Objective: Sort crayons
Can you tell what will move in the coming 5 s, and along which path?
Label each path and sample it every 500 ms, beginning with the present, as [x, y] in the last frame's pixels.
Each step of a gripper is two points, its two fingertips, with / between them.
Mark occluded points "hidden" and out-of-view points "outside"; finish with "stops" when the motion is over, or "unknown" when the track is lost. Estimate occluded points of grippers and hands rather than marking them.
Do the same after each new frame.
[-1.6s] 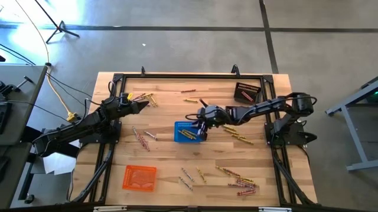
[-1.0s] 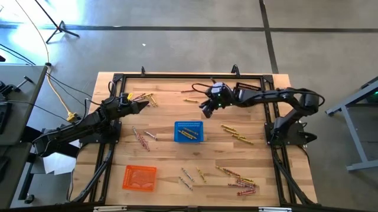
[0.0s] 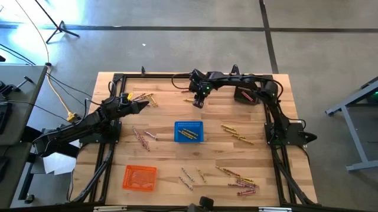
robot's right gripper: [196, 101]/[197, 99] [195, 101]/[196, 99] [223, 120]/[224, 118] [238, 134]/[239, 132] [247, 142]/[248, 140] [246, 141]/[247, 140] [242, 139]/[242, 138] [250, 138]/[250, 138] [250, 139]/[251, 137] [250, 139]/[252, 137] [249, 141]/[249, 141]

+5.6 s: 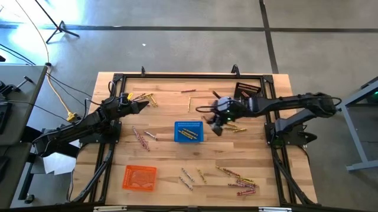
yellow crayon: [208, 122] [198, 126] [190, 129] stops
yellow crayon: [240, 130] [240, 130] [240, 130] [240, 130] [240, 130] [240, 130] [240, 130] [240, 131] [241, 137] [244, 153] [248, 167]
yellow crayon: [231, 128] [231, 128] [231, 128] [231, 128] [231, 128] [231, 128] [231, 128] hidden hidden hidden [195, 123]
robot's right gripper: [206, 122]/[206, 121] [191, 131]/[191, 131] [208, 132]/[209, 129] [239, 130]/[240, 128] [240, 129]/[240, 127] [239, 131]/[239, 129] [231, 131]/[232, 129] [227, 130]/[228, 128] [228, 130]/[228, 129] [211, 122]/[211, 122] [192, 127]/[192, 126]

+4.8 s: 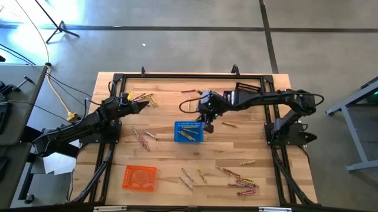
yellow crayon: [247, 163] [250, 173] stops
yellow crayon: [198, 121] [191, 128] [187, 137] [186, 139] stops
yellow crayon: [223, 171] [223, 171] [223, 171] [223, 171] [223, 171] [223, 171] [223, 171] [224, 172] [222, 176] [221, 181] [221, 181]
robot's right gripper: [197, 121]/[197, 121] [187, 131]/[187, 131] [191, 132]/[191, 129] [222, 131]/[223, 129] [236, 158]/[236, 155] [235, 173]/[235, 170] [235, 175]/[234, 172] [230, 167]/[230, 166] [230, 166]/[230, 165] [232, 144]/[232, 144] [228, 105]/[228, 105]

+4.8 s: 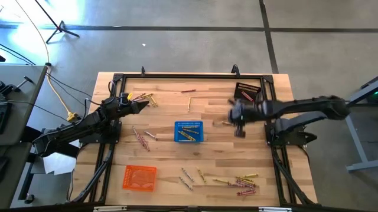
red crayon: hidden [230, 88] [239, 86] [241, 90] [243, 93] [243, 95] [243, 95] [243, 95] hidden hidden hidden
robot's right gripper: [230, 119]/[230, 119] [229, 88]/[229, 88] [237, 87]/[237, 87] [241, 92]/[242, 91] [230, 101]/[233, 100] [211, 100]/[213, 97] [197, 94]/[198, 91] [193, 90]/[193, 87] [195, 90]/[194, 87] [192, 92]/[192, 89] [192, 92]/[192, 92]

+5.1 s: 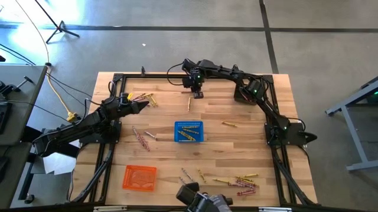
red crayon: [189, 92] [190, 93] [191, 94] [190, 95] [191, 96] [193, 91] [200, 83] stops
robot's right gripper: [192, 92]/[192, 92] [195, 94]/[195, 92] [198, 95]/[197, 92] [196, 97]/[195, 95] [196, 96]/[196, 96] [198, 91]/[198, 91] [216, 85]/[216, 85] [233, 95]/[233, 95] [231, 118]/[231, 118] [233, 123]/[233, 119] [227, 123]/[228, 118]

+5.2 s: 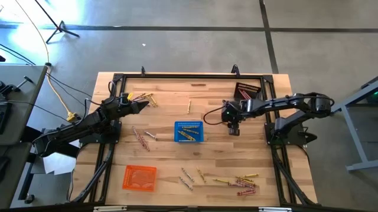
yellow crayon: [229, 124] [229, 124] [229, 124] [220, 119] [204, 114] [193, 123] [190, 127] [189, 129] stops
robot's right gripper: [227, 125]/[227, 120] [229, 127]/[229, 122] [228, 125]/[228, 124] [220, 120]/[220, 120] [200, 114]/[200, 114] [194, 124]/[194, 124] [187, 130]/[187, 130] [187, 132]/[186, 132] [186, 128]/[186, 126] [190, 147]/[190, 144] [190, 158]/[192, 155]

